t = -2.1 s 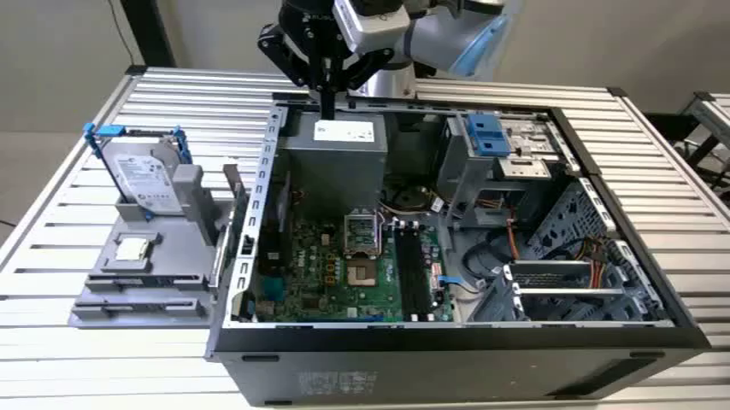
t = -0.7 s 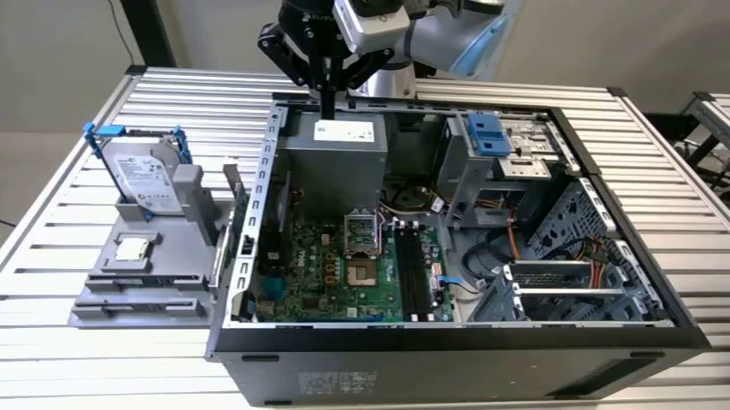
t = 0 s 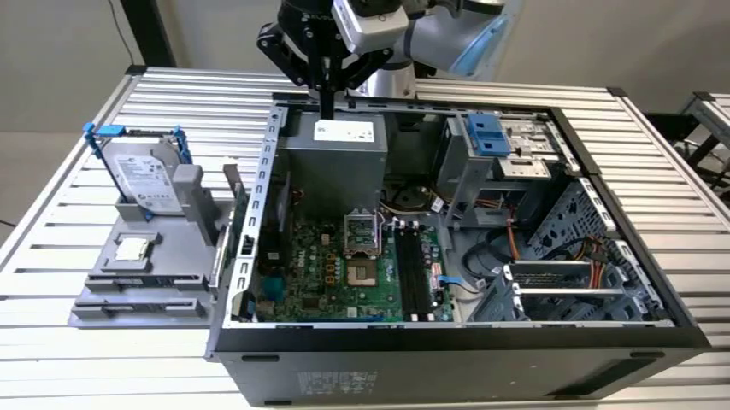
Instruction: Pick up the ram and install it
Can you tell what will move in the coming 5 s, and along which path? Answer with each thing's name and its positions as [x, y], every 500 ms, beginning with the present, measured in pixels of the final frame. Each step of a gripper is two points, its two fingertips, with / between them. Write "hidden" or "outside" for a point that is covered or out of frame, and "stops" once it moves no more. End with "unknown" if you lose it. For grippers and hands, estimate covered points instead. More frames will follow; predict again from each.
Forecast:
gripper: [328, 114]/[328, 114] [320, 113]/[320, 113] [313, 113]/[313, 113] [306, 112]/[306, 112] [300, 112]/[300, 112] [292, 112]/[292, 112] [286, 111]/[286, 111] [278, 111]/[278, 111] [270, 111]/[270, 111] [259, 110]/[259, 110] [248, 110]/[248, 110]

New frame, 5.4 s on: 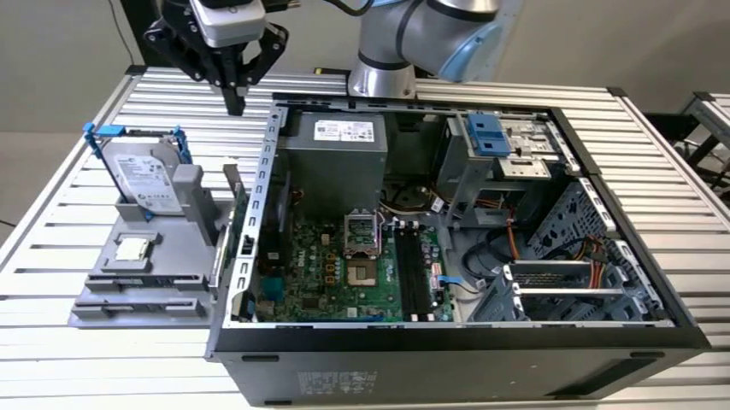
gripper: [239, 110]/[239, 110] [228, 109]/[228, 109] [218, 109]/[218, 109] [209, 108]/[209, 108] [198, 108]/[198, 108] [187, 108]/[187, 108] [177, 107]/[177, 107] [166, 106]/[166, 106] [155, 106]/[155, 106] [145, 105]/[145, 105] [134, 105]/[134, 105]

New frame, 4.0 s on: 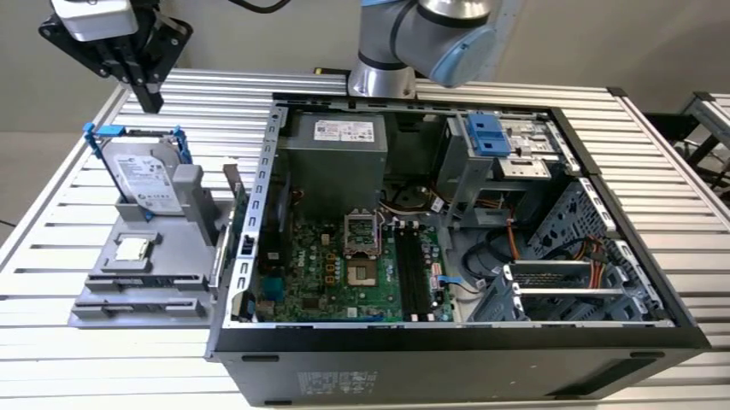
gripper: [155, 106]/[155, 106] [145, 105]/[145, 105] [134, 105]/[134, 105] [124, 104]/[124, 104] [116, 104]/[116, 104] [109, 104]/[109, 104] [107, 104]/[107, 104] [107, 104]/[107, 104] [105, 107]/[105, 107] [102, 112]/[102, 112] [99, 117]/[99, 117]

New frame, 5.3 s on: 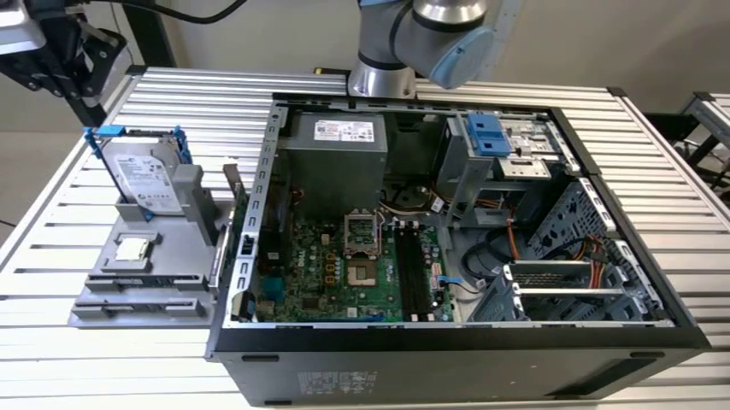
gripper: [97, 119]/[97, 119] [94, 125]/[94, 125] [90, 131]/[90, 131] [86, 137]/[86, 137] [82, 143]/[82, 143] [79, 148]/[79, 148] [75, 153]/[75, 153] [70, 160]/[70, 160] [66, 167]/[66, 167] [61, 174]/[61, 174] [61, 175]/[61, 175]

